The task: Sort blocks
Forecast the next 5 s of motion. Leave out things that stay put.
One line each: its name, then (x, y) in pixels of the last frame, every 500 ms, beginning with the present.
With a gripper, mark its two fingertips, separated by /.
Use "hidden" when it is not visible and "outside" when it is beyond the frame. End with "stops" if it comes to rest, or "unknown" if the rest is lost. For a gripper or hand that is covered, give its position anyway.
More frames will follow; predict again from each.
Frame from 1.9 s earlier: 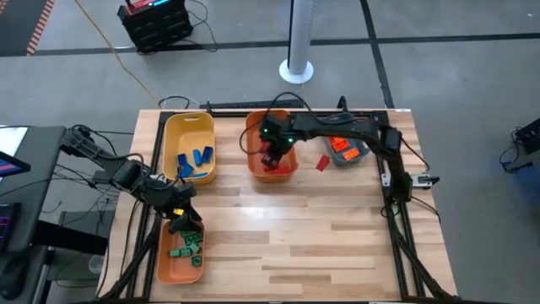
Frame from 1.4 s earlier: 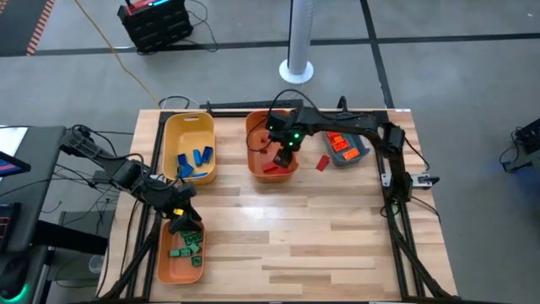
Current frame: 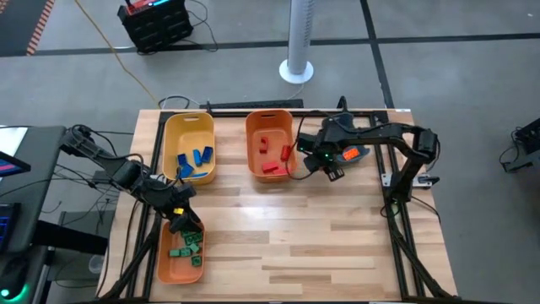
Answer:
red block: hidden hidden hidden hidden hidden hidden hidden (290, 153) (275, 155) (273, 161) (273, 161)
robot's left gripper: (200, 222)/(201, 231) (200, 223)/(202, 231) (199, 223)/(202, 230) (199, 224)/(201, 231) (199, 224)/(202, 230) (199, 224)/(202, 230) (199, 224)/(202, 231) (199, 220)/(202, 228) (200, 220)/(202, 228) (204, 190)/(203, 203) (186, 156)/(184, 169)
robot's right gripper: (326, 168)/(320, 158) (329, 165)/(323, 155) (326, 166)/(320, 156) (322, 166)/(317, 155) (322, 167)/(315, 158) (324, 167)/(320, 161) (321, 162)/(320, 159) (292, 157)/(292, 154) (277, 159)/(279, 153) (286, 128)/(291, 118) (318, 142)/(323, 136)

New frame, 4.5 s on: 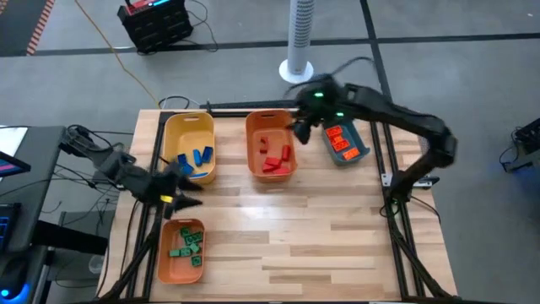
robot's left gripper: (205, 195)/(204, 207) (185, 157)/(183, 170) (199, 162)/(199, 174) (198, 155)/(199, 165) (201, 158)/(201, 168) (202, 155)/(204, 163) (202, 155)/(203, 164) (201, 154)/(201, 163) (197, 149)/(199, 157) (198, 150)/(204, 158) (200, 152)/(206, 161)
robot's right gripper: (284, 130)/(290, 120) (316, 141)/(321, 135) (332, 152)/(333, 149) (341, 159)/(341, 157) (355, 153)/(355, 151) (349, 154)/(349, 153) (366, 131)/(366, 130) (361, 134)/(361, 134) (347, 146)/(347, 146) (343, 154)/(343, 154) (343, 155)/(343, 155)

